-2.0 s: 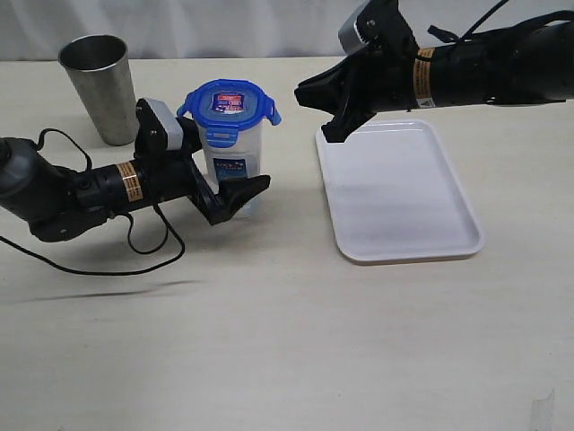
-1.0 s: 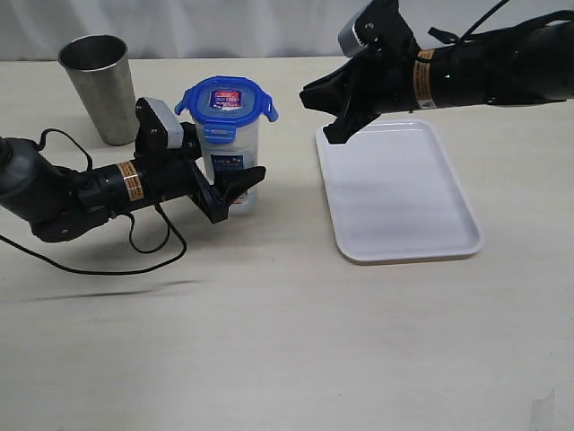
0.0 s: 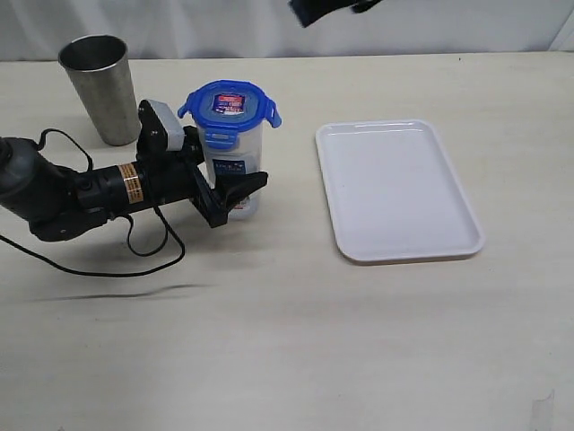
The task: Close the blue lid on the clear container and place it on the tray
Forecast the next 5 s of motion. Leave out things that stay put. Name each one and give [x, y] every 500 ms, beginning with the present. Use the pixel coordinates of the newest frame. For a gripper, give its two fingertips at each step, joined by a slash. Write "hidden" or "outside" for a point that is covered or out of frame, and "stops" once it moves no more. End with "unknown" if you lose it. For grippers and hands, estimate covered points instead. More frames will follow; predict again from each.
right gripper: outside outside [222, 191]/[215, 181] [225, 192]/[217, 183] [229, 193]/[220, 185] [231, 194]/[221, 186] [228, 194]/[218, 186] [218, 165]/[209, 155] [205, 118]/[195, 103] [241, 115]/[235, 102] [246, 117]/[239, 105]

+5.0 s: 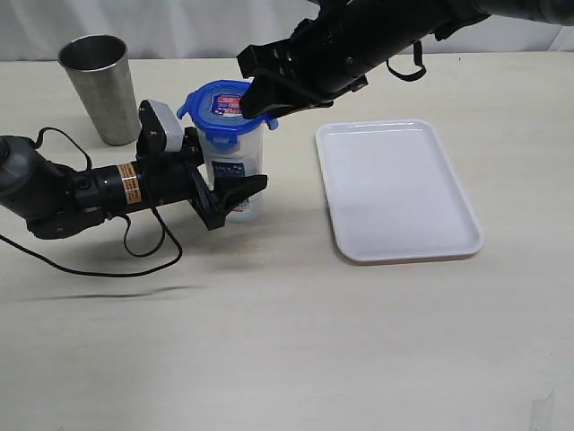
clear container with blue lid: [230, 150] [227, 149] [224, 147] [219, 145] [222, 147] [235, 159] [239, 169] [238, 173] [237, 177] [234, 183] [231, 189]
left gripper: [267, 181]/[252, 147] [267, 179]/[251, 146] [263, 175]/[248, 143] [261, 172]/[244, 140] [264, 177]/[247, 143] [271, 199]/[260, 156] [271, 214]/[264, 160] [270, 218]/[264, 159] [269, 221]/[264, 158] [263, 229]/[264, 164] [256, 241]/[265, 172]
right gripper: [246, 117]/[239, 105] [243, 122]/[238, 110] [243, 123]/[237, 111] [232, 124]/[227, 111] [238, 131]/[233, 118] [269, 123]/[261, 109] [274, 105]/[265, 91] [259, 138]/[249, 125] [244, 168]/[234, 157] [246, 176]/[226, 159] [253, 188]/[218, 158]

